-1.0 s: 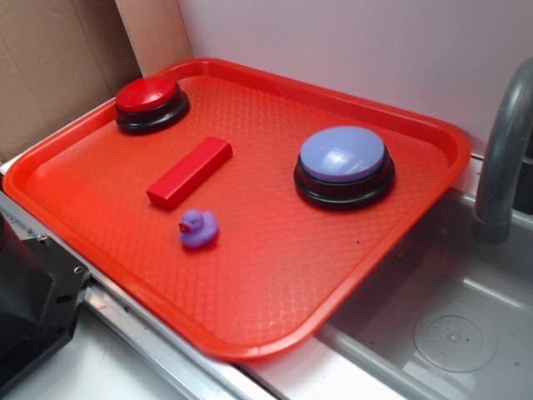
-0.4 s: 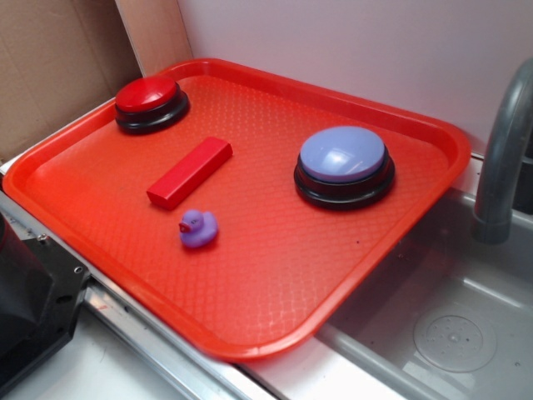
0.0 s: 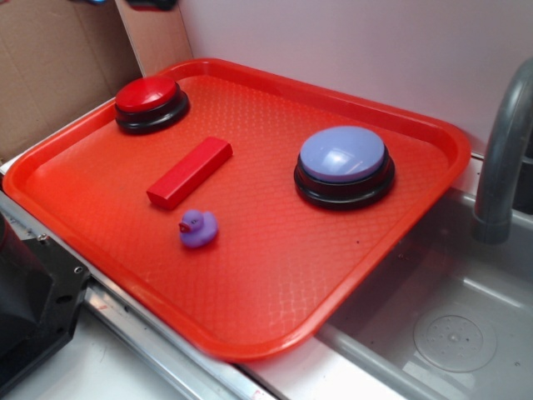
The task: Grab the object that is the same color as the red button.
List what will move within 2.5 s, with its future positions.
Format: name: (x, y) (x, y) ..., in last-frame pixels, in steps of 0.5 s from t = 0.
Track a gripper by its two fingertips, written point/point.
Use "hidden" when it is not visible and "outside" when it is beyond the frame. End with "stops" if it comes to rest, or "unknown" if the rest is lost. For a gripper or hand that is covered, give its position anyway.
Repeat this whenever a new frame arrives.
red rectangular block: (190, 173) (190, 173) (190, 173) (189, 167) (177, 129) (126, 17)
robot's right gripper: (103, 10)/(157, 14) (152, 100)/(216, 93) (170, 156)/(229, 162) (171, 182)/(223, 192) (164, 143)/(198, 152) (109, 12)/(140, 20)

